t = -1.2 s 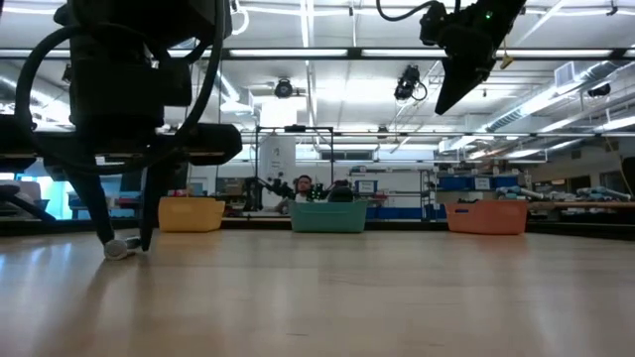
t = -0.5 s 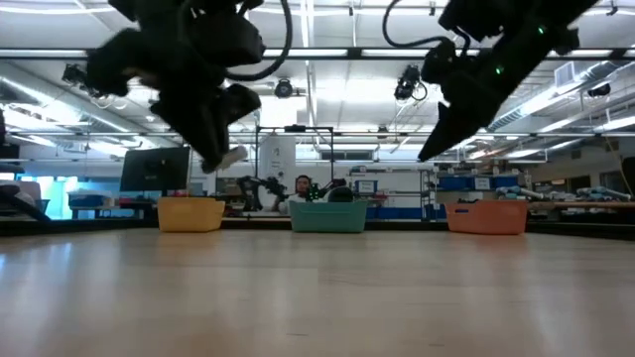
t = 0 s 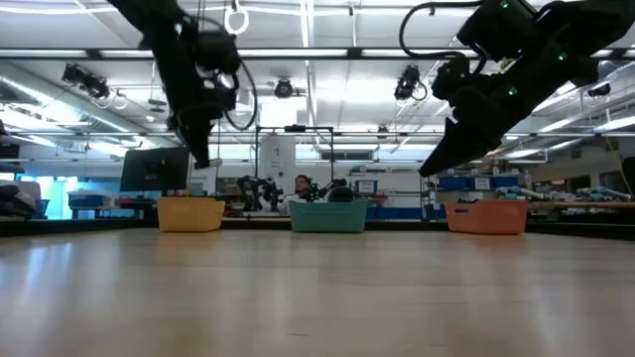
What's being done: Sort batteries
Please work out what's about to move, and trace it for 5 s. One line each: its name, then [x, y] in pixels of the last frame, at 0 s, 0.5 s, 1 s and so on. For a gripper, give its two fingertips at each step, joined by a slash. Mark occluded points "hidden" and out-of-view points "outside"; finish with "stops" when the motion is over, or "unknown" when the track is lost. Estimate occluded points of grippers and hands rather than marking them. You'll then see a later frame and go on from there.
robot's left gripper: [205, 164]/[206, 165] [188, 212]/[189, 212] [193, 218]/[196, 219] [226, 188]/[228, 188] [236, 120]/[236, 120] [207, 105]/[207, 105] [180, 124]/[180, 124] [176, 110]/[176, 110] [172, 103]/[172, 103] stops
robot's right gripper: [422, 175]/[422, 175] [422, 174]/[422, 174] [422, 175]/[422, 175] [419, 178]/[419, 178] [417, 157]/[417, 158] [453, 161]/[453, 161] [462, 155]/[462, 155] [472, 153]/[472, 153] [484, 141]/[484, 141] [483, 149]/[483, 149] [486, 119]/[486, 119]

